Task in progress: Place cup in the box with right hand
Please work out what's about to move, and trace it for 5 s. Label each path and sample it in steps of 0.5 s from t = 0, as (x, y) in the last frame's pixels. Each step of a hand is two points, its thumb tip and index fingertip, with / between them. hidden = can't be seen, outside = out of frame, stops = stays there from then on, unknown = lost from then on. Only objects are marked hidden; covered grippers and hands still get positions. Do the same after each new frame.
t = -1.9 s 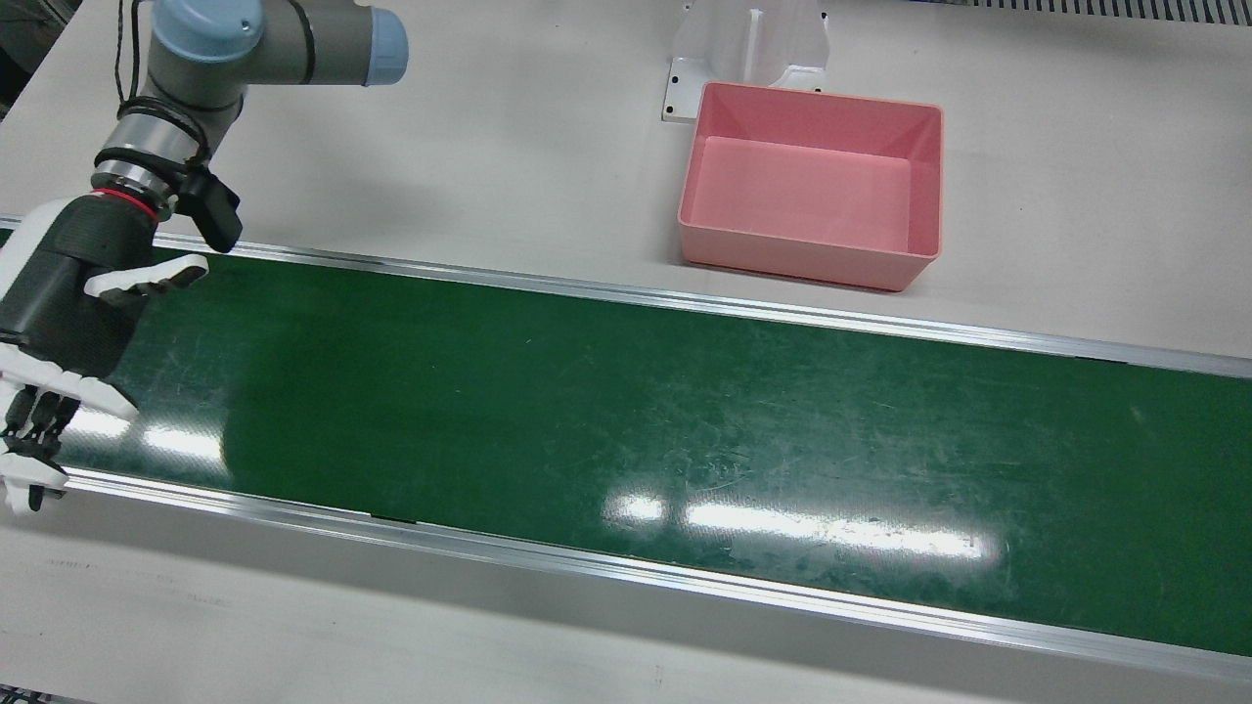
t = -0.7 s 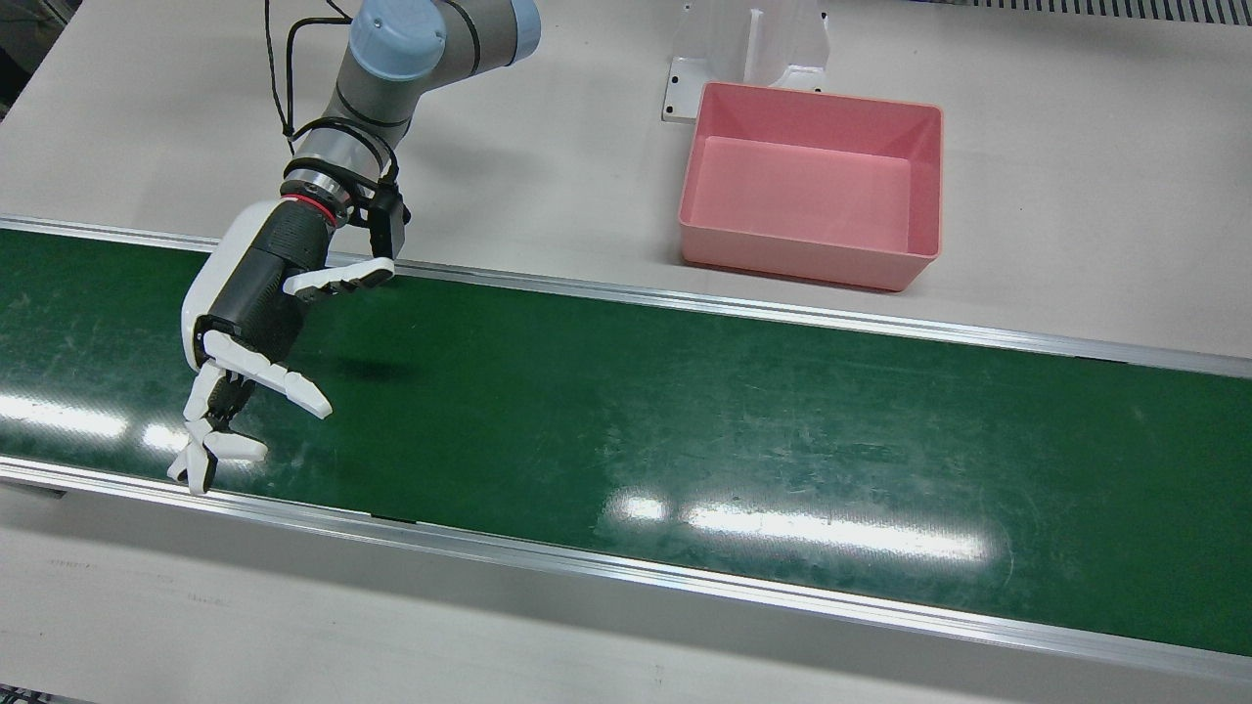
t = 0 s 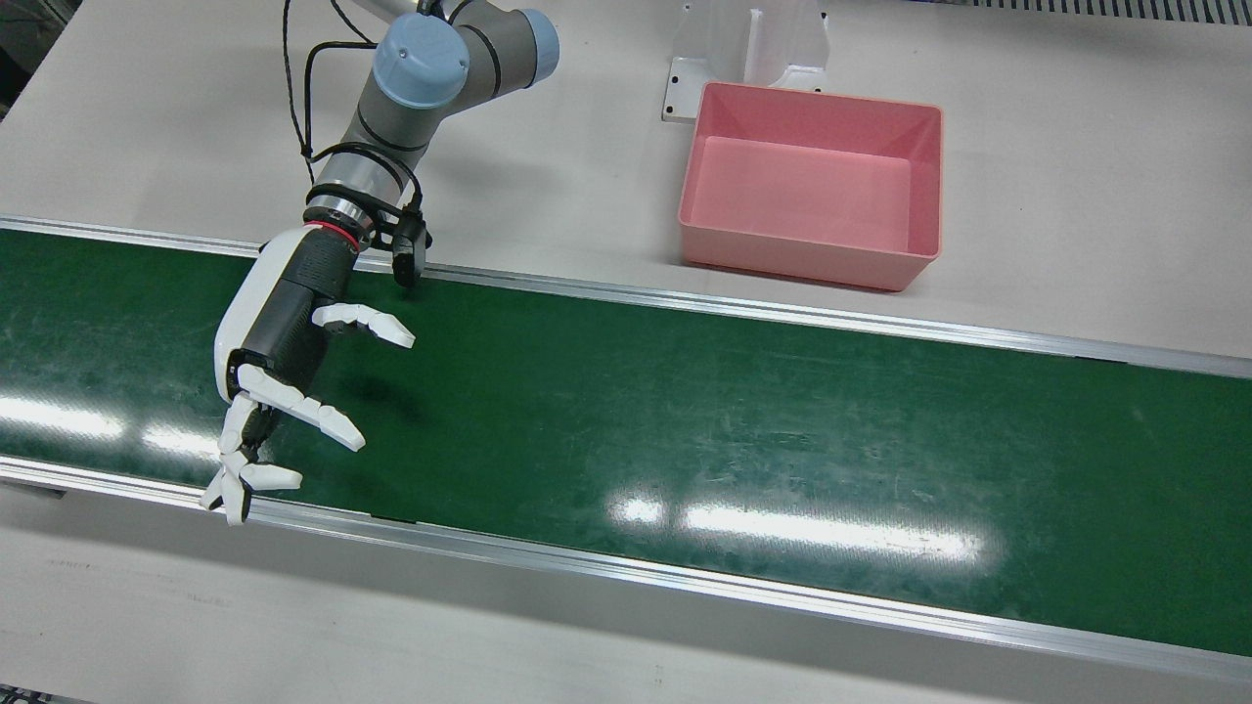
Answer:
light blue plastic cup: hidden hidden hidden (1250, 512) (1214, 498) (1178, 484) (1127, 471) (1056, 462) (987, 453) (922, 443) (857, 433)
white and black robot hand: (411, 342)/(360, 446) (421, 342)/(365, 452) (430, 341)/(370, 457) (440, 340)/(375, 463) (382, 334)/(327, 443) (323, 328)/(276, 421) (278, 310)/(226, 402) (255, 276)/(177, 385) (221, 255)/(134, 371) (166, 262)/(104, 363) (111, 270)/(75, 356)

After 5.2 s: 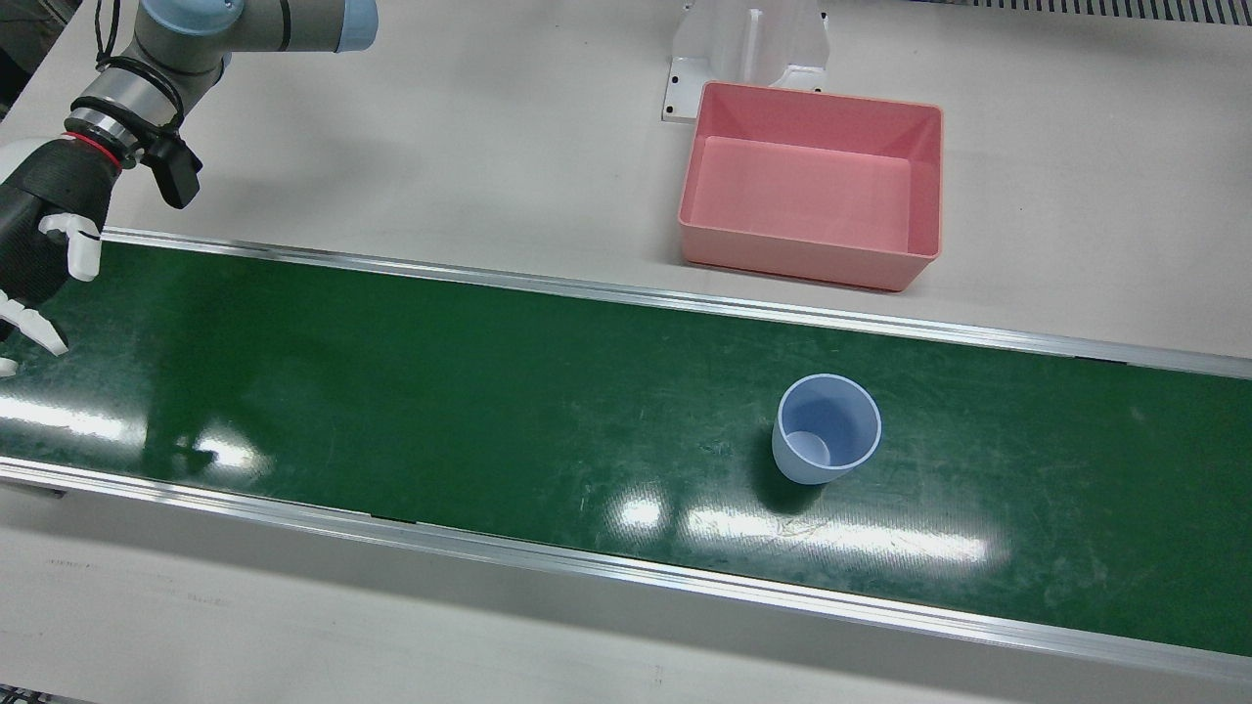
light blue plastic cup: (826, 428) (758, 419) (691, 410) (631, 402) (571, 394) (510, 386) (448, 378) (388, 370) (337, 363) (282, 356) (231, 355)
white and black robot hand: (84, 274)/(61, 352) (51, 259)/(45, 356) (19, 244)/(29, 359) (84, 254)/(63, 377) (160, 267)/(102, 395) (203, 269)/(142, 400) (239, 268)/(181, 400) (265, 272)/(211, 402) (263, 287)/(208, 404) (263, 289)/(211, 406) (244, 296)/(188, 407)

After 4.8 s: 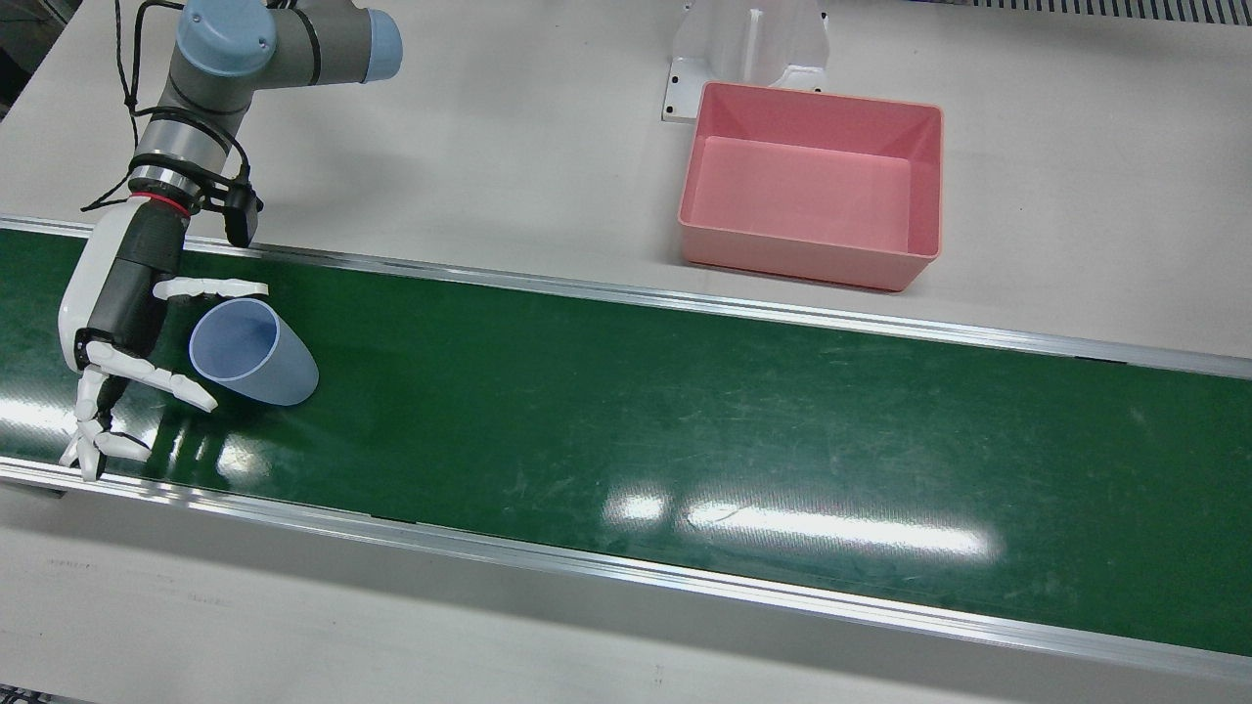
light blue plastic cup: (252, 352) (204, 359) (212, 333) (315, 248) (418, 163) (546, 129) (694, 132) (773, 144) (787, 178) (810, 221) (812, 229)
white and black robot hand: (264, 289)/(213, 407) (220, 305)/(158, 407) (229, 279)/(165, 372) (331, 183)/(280, 277) (432, 86)/(395, 181) (557, 52)/(539, 142) (699, 66)/(704, 145) (782, 91)/(797, 143) (719, 126)/(729, 165) (588, 156)/(593, 213) (296, 216)/(281, 271)

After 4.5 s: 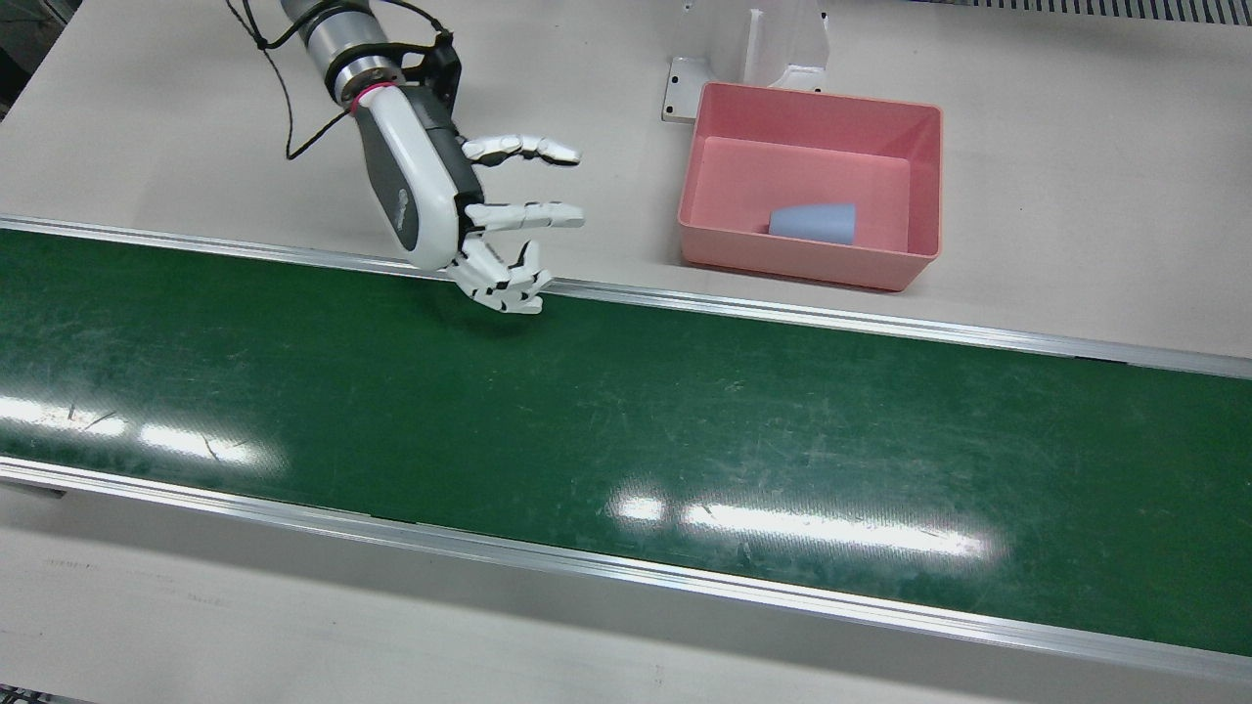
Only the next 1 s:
white and black robot hand: (577, 158)/(581, 217) (270, 221)/(253, 276) outside

